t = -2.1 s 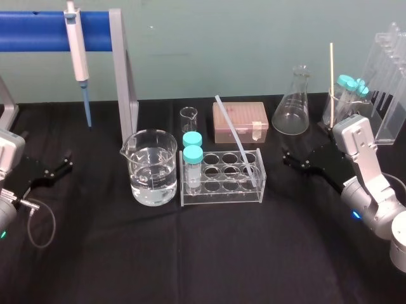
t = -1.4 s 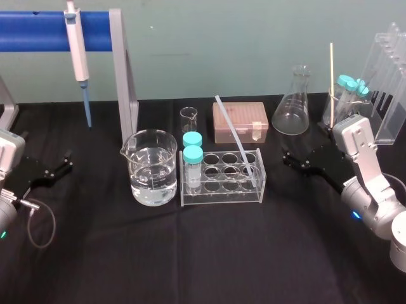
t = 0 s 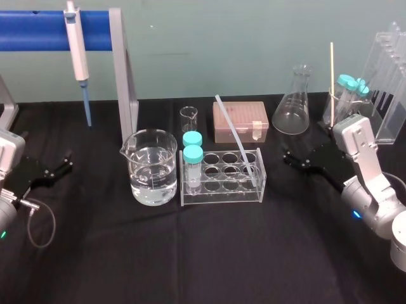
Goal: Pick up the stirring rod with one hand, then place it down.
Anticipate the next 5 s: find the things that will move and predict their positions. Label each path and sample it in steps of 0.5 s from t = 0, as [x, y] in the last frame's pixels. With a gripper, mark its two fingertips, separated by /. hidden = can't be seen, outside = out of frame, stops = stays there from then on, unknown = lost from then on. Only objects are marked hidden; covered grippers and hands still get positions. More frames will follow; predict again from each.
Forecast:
robot's right gripper: [283, 143]/[317, 123] [268, 135]/[301, 112] [249, 123]/[278, 98] [235, 113]/[261, 89] [218, 117]/[241, 93] [209, 122]/[229, 100] [208, 123]/[229, 100] [211, 119]/[225, 103] [218, 114]/[222, 109] [220, 113]/[222, 111] [221, 108]/[223, 106]

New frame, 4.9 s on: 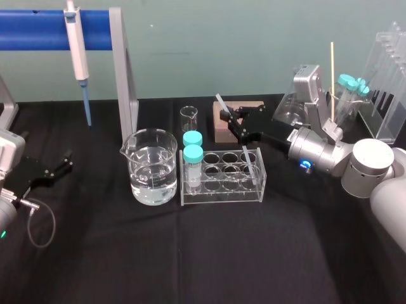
translucent white stirring rod: [239, 138] [244, 113] [255, 79] [263, 85] [270, 91] [278, 96] stops
robot's right gripper: [220, 112]/[222, 110] [225, 85]/[227, 83] [241, 45]/[243, 43] [256, 44]/[259, 42] [266, 59]/[270, 57] [269, 64]/[272, 62] stops

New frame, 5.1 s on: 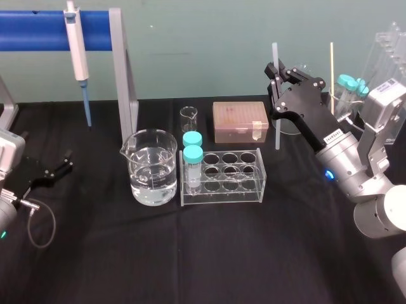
translucent white stirring rod: [277, 96] [277, 96] [277, 96] [275, 96] [273, 97] [271, 97] [260, 101] [251, 102] [244, 107] [240, 113] [236, 119]
robot's right gripper: [268, 64]/[272, 62] [268, 64]/[272, 62] [268, 64]/[272, 62] [268, 64]/[272, 62] [265, 64]/[268, 62] [261, 65]/[264, 63] [247, 72]/[250, 70] [239, 73]/[241, 71] [231, 78]/[234, 76] [225, 86]/[227, 84] [221, 93]/[223, 91]

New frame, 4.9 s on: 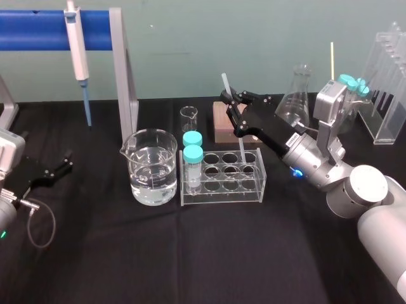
translucent white stirring rod: [236, 118] [236, 125] [239, 131] [240, 132] [237, 136] [237, 141] stops
robot's right gripper: [221, 92]/[224, 90] [221, 99]/[223, 97] [224, 107]/[226, 105] [224, 107]/[227, 105] [219, 108]/[229, 100] [212, 113]/[234, 95] [213, 108]/[240, 87] [252, 89]/[287, 78] [265, 109]/[299, 102] stops

